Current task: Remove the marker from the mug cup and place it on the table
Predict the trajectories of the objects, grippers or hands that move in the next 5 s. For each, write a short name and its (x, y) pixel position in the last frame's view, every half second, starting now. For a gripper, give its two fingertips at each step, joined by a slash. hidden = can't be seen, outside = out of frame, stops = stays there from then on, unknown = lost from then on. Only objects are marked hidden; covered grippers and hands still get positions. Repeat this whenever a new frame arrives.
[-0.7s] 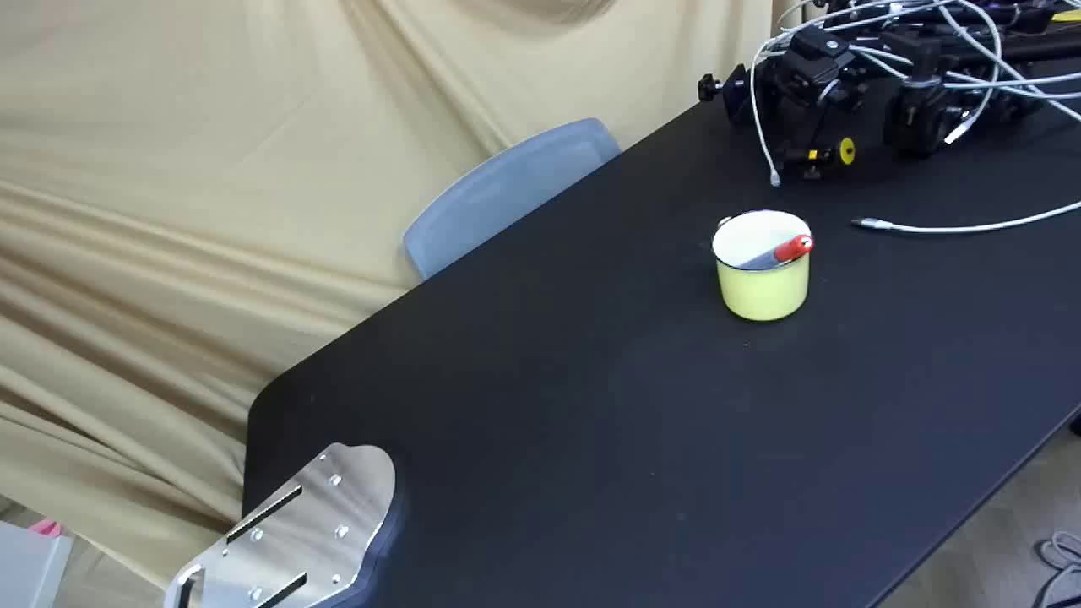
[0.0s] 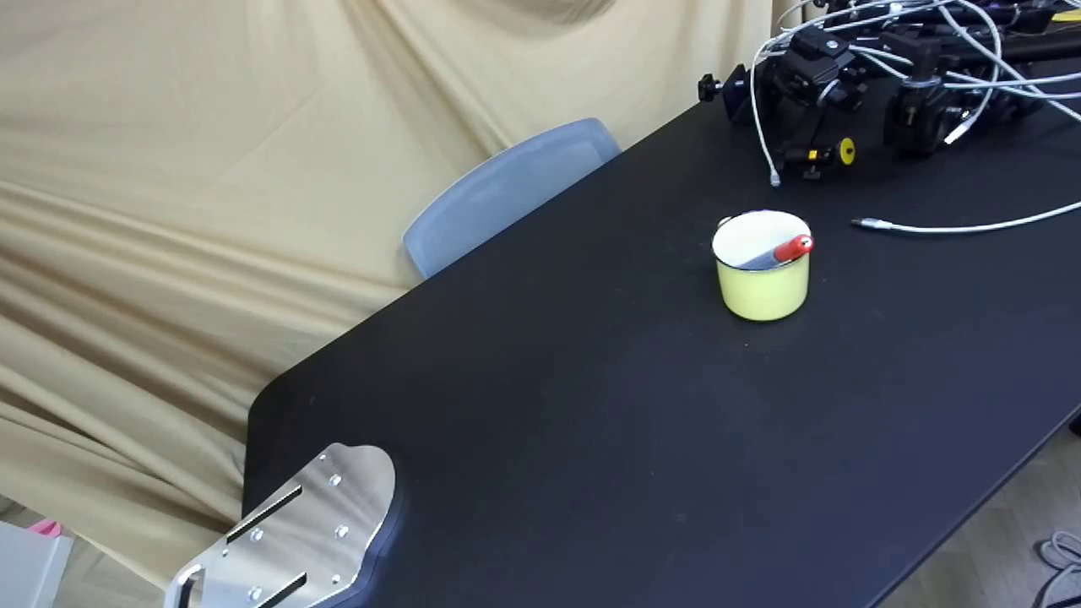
black robot gripper: outside outside outside (863, 95)/(880, 46) (862, 157)/(879, 102) (860, 219)/(877, 158) (832, 255)/(851, 193) (798, 261)/(814, 217) (788, 262)/(798, 235) (788, 262)/(794, 241) (787, 257)/(790, 242)

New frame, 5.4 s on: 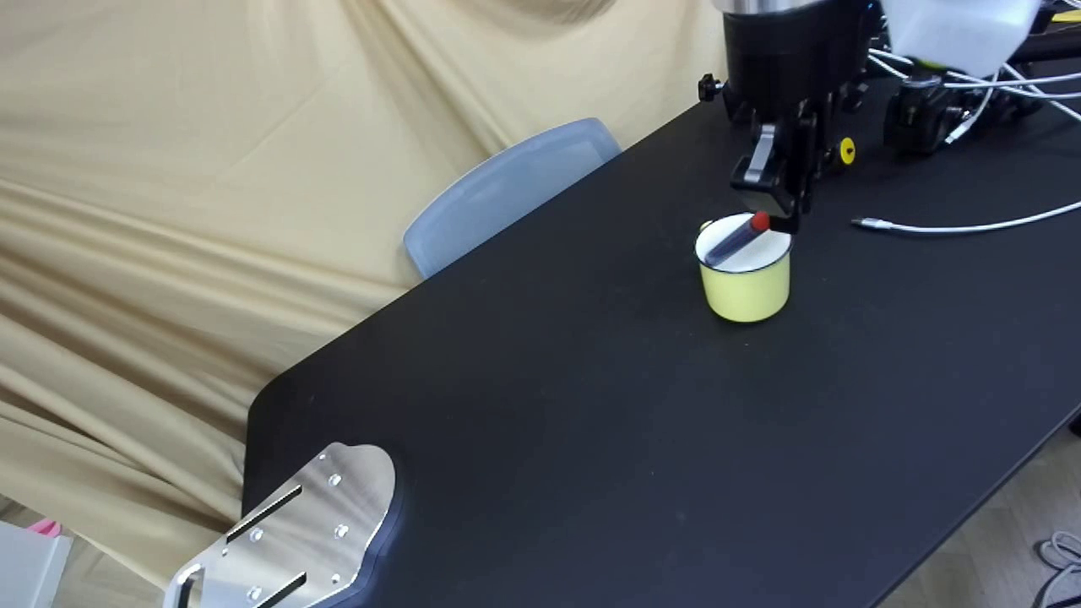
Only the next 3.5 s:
gray marker with red cap: (743, 236) (725, 198) (701, 228) (684, 263) (667, 294) (644, 300) (630, 318) (618, 341)
black robot gripper: (784, 230)/(787, 215) (770, 186)/(774, 171) (747, 220)/(750, 204) (722, 260)/(726, 246) (695, 298)/(700, 284) (662, 311)/(668, 297) (640, 333)/(647, 321) (623, 363)/(632, 351)

